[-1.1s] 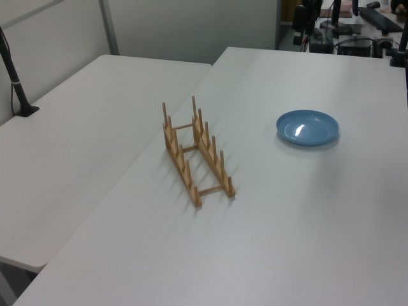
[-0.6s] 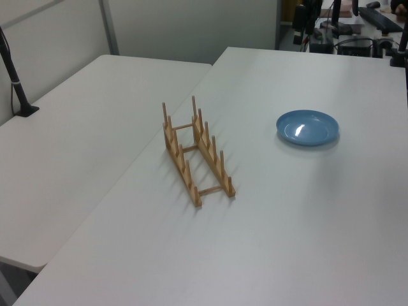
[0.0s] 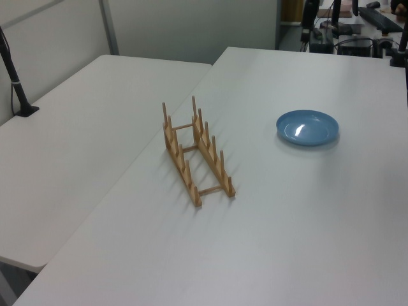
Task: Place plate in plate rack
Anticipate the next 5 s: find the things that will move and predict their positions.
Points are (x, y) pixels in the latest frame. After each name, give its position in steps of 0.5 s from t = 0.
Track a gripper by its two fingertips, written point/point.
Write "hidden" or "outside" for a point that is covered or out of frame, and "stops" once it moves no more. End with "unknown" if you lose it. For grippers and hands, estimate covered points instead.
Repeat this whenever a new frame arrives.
blue plate: (307, 128) (307, 128) (307, 128) (307, 128) (305, 127) (297, 124) (280, 102) (248, 65) (219, 56) (196, 62) (187, 69)
gripper: (308, 32)/(304, 42) (312, 45)/(314, 56) (302, 89)/(302, 102) (304, 102)/(304, 112) (303, 109)/(301, 117) (300, 111)/(299, 112) (288, 85)/(287, 85) (261, 44)/(261, 45) (236, 27)/(236, 27) (220, 39)/(219, 40) (211, 47)/(210, 49)

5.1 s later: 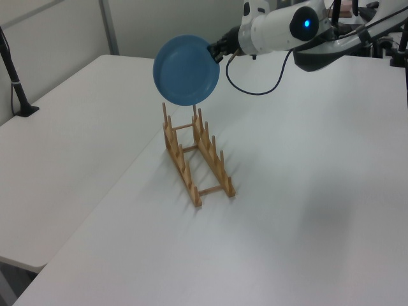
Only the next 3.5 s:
blue plate: (186, 70) (181, 77) (181, 86) (183, 95) (181, 102) stops
gripper: (210, 48)/(209, 49) (205, 55)/(204, 56) (202, 60)/(201, 61) (205, 56)/(197, 67) (211, 36)/(193, 54) (236, 38)/(212, 46) (283, 40)/(257, 48) (330, 34)/(309, 43)

